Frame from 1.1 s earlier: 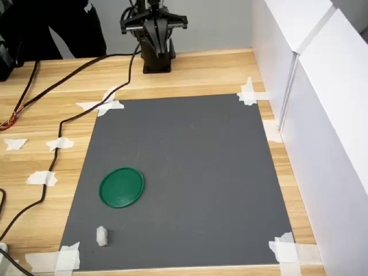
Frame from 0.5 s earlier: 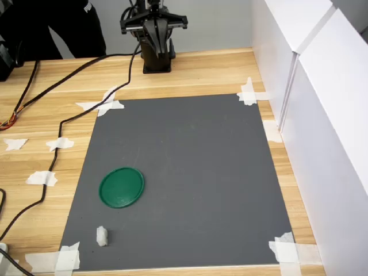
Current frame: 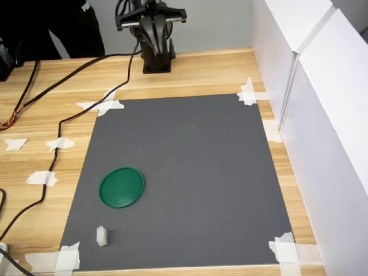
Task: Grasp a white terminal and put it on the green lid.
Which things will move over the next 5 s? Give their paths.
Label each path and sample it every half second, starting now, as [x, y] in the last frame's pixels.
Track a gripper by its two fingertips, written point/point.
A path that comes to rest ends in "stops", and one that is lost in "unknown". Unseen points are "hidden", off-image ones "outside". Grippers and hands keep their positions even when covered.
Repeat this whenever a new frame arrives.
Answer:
white terminal: [102, 236] [102, 236] [102, 236] [102, 236] [102, 236] [102, 236] [102, 236] [102, 236] [102, 236] [100, 232] [96, 224]
gripper: [160, 59]/[160, 59] [160, 68]/[160, 68] [121, 81]/[121, 81] [92, 102]/[77, 104] [103, 137]/[48, 147] [97, 184]/[44, 194] [104, 199]/[59, 210] [109, 214]/[67, 228] [118, 223]/[79, 238] [120, 227]/[84, 241] [105, 235]/[99, 237]

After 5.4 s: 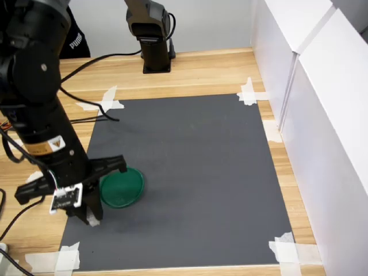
white terminal: [92, 217] [100, 205] [108, 192] [116, 179] stops
gripper: [98, 219]/[92, 221] [110, 171]/[104, 173] [111, 168]/[106, 171] [119, 178]/[114, 180] [124, 177]/[111, 185] [131, 169]/[96, 186] [89, 113]/[86, 113] [124, 61]/[124, 61] [145, 59]/[145, 59] [148, 60]/[148, 60] [150, 66]/[150, 66]

